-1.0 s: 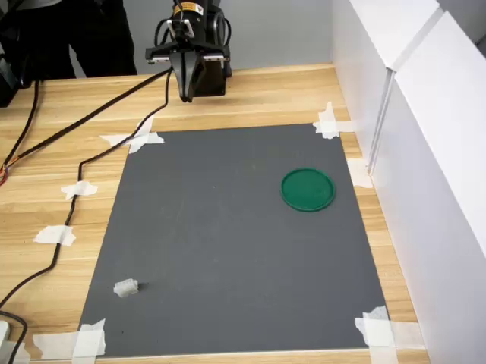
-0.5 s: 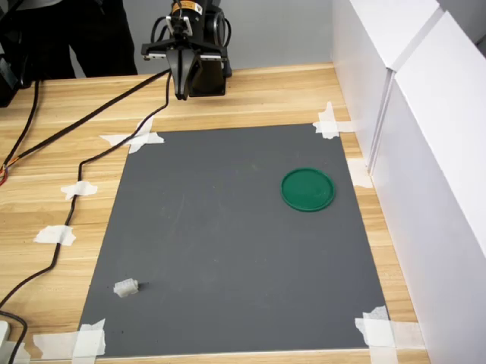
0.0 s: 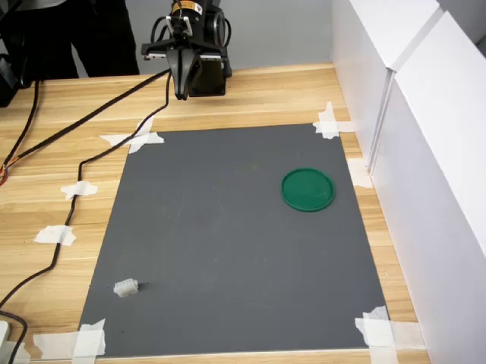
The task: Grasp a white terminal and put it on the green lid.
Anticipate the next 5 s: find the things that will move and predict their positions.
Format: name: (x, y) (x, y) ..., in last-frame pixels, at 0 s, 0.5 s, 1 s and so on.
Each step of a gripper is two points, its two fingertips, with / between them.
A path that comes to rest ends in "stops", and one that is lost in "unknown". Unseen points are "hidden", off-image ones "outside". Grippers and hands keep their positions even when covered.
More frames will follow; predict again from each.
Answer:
white terminal block: (126, 287) (126, 287) (126, 287) (126, 287) (126, 287) (126, 287) (126, 287) (126, 287) (126, 287) (126, 287) (160, 264)
gripper: (182, 97)/(182, 97) (183, 98)/(183, 98) (182, 98)/(182, 98) (177, 86)/(177, 86) (171, 87)/(171, 87) (167, 119)/(167, 119) (177, 166)/(137, 174) (153, 236)/(94, 247) (149, 269)/(94, 280) (151, 282)/(106, 292) (142, 278)/(117, 283)

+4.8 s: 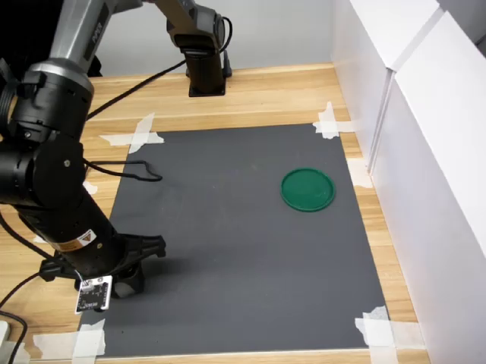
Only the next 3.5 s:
white terminal block: (126, 287) (211, 229) (276, 192) (307, 179) stops
gripper: (141, 285)/(116, 290) (199, 235)/(176, 244) (313, 171)/(298, 185) (310, 176)/(296, 189) (317, 156)/(289, 180) (203, 129)/(202, 129) (157, 92)/(157, 92) unknown

